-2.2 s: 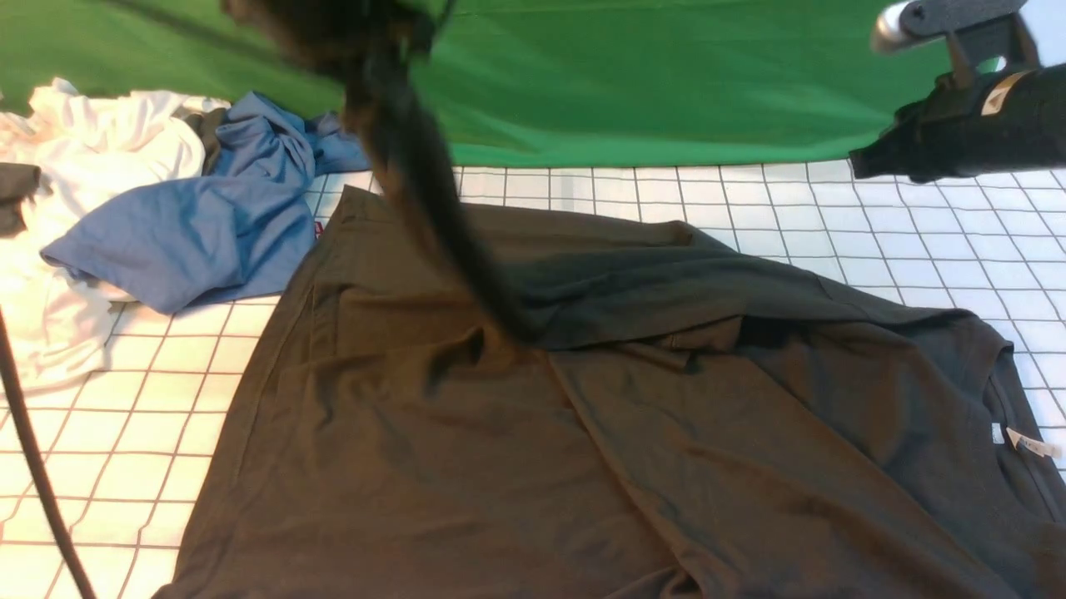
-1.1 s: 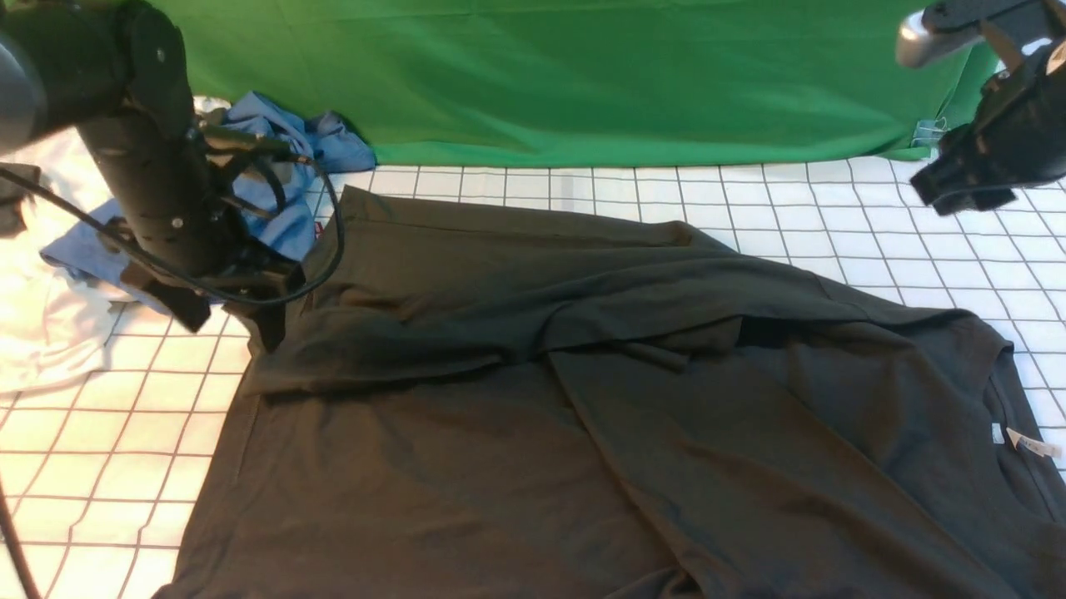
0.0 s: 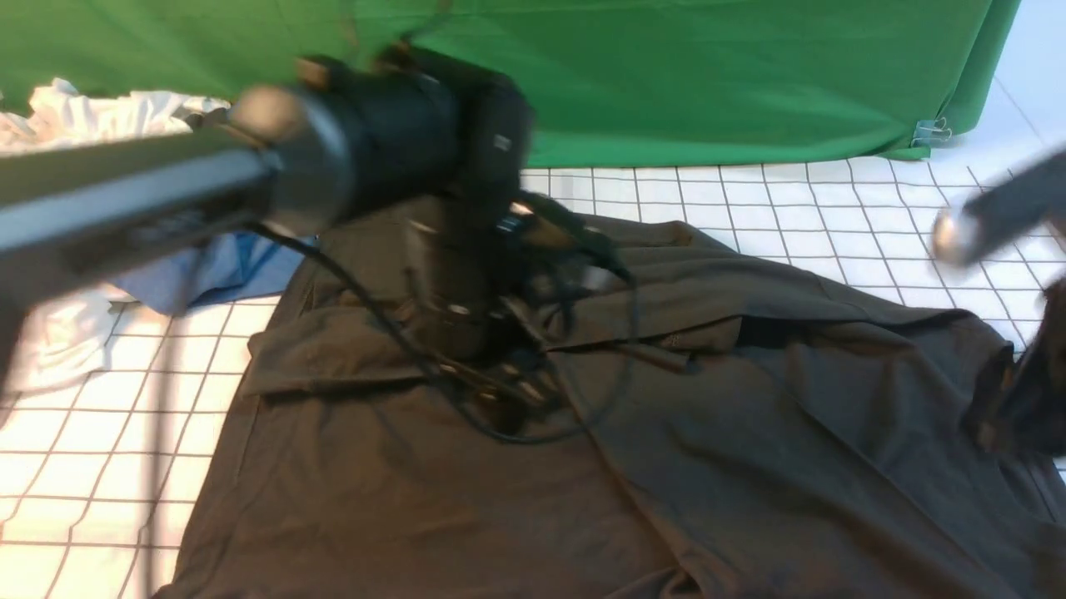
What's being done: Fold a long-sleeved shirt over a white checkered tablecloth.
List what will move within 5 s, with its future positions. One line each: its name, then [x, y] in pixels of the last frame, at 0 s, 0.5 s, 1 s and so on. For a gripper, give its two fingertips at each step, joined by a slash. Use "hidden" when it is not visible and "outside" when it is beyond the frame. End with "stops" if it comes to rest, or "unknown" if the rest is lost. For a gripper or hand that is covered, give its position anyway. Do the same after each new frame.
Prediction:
dark long-sleeved shirt: [600, 439] [600, 439] [600, 439] [600, 438] [600, 435] [600, 431] [626, 364] [646, 331] stops
robot's left gripper: [481, 400]/[513, 436] [262, 531]/[281, 570] [220, 560]/outside [247, 566]/[252, 578] [256, 525]/[256, 526] [238, 510]/[239, 510] [285, 260]/[286, 260] [311, 154]/[312, 155] [330, 296]/[334, 301] [338, 305]/[369, 349] [358, 319]/[359, 320]
robot's right gripper: [904, 391]/[964, 352] outside/[869, 588] outside/[856, 564] [885, 597]/[936, 555] outside/[931, 593] [918, 554]/[923, 551] [936, 294]/[941, 291] [908, 188]/[913, 186] [901, 193]/[905, 191] stops

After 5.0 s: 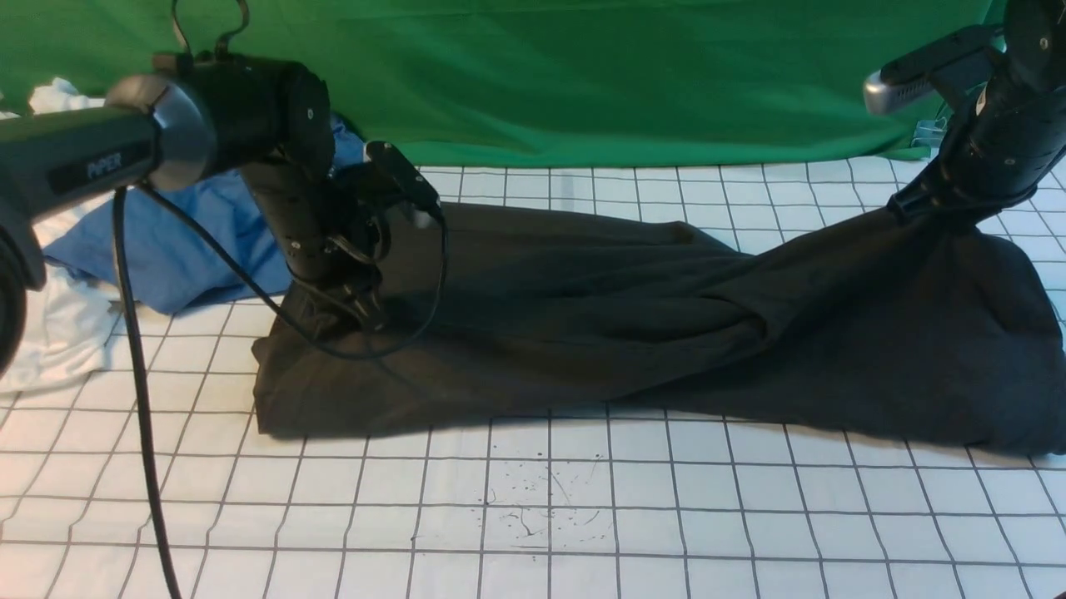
dark long-sleeved shirt: [650, 328] [647, 293] [644, 278] [647, 287] [649, 299] [650, 304] [653, 304] [754, 306] [694, 301] [670, 307] [670, 308]
robot's left gripper: [358, 319]/[359, 320] [318, 108]/[319, 109] [343, 145]/[343, 146] [329, 105]/[346, 118] [312, 7]/[378, 26] [361, 80]/[394, 92] [363, 82]/[388, 91] [342, 49]/[368, 61] [229, 3]/[258, 16] outside [435, 98]/[458, 108]
robot's right gripper: [901, 195]/[906, 193] [905, 159]/[910, 157] [883, 184]/[888, 182] [891, 184]/[943, 169] [960, 284]/[1031, 281] [935, 317]/[1005, 323] [959, 315]/[968, 315] outside [602, 82]/[610, 78] [469, 62]/[539, 26] [632, 203]/[633, 203]

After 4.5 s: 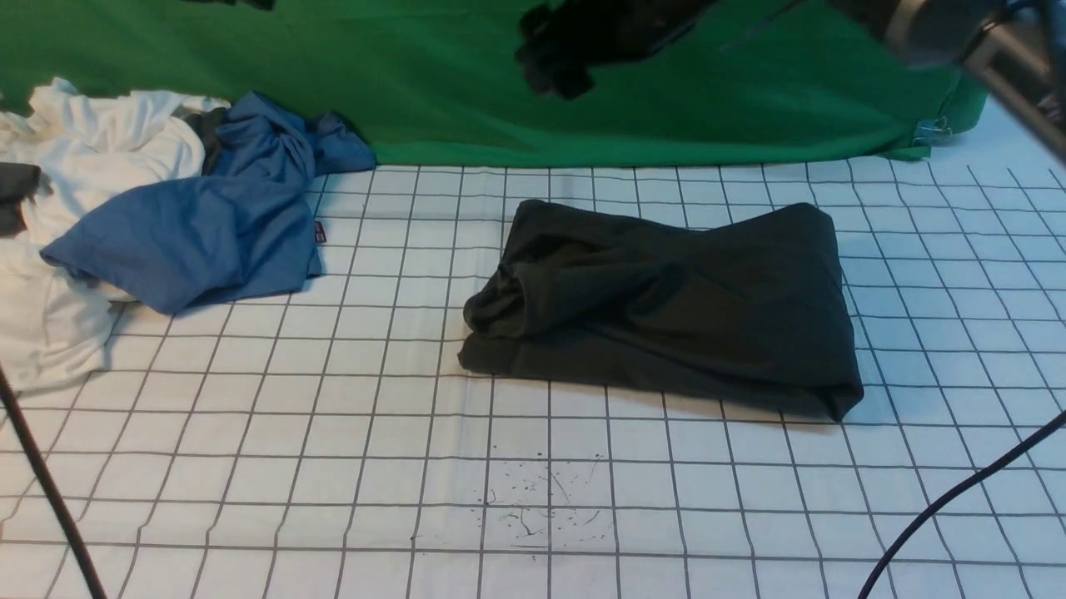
robot's left gripper: outside/[278, 1] [434, 100]/[457, 110] [391, 93]/[415, 101] [511, 212]/[531, 222] [537, 300]/[555, 311] [455, 155]/[467, 161] outside [22, 269]/[49, 279] outside outside outside
robot's right gripper: [485, 42]/[551, 8] [621, 223]/[622, 223] [555, 176]/[557, 175] [719, 11]/[720, 10] [735, 31]/[739, 29] outside outside outside outside outside outside

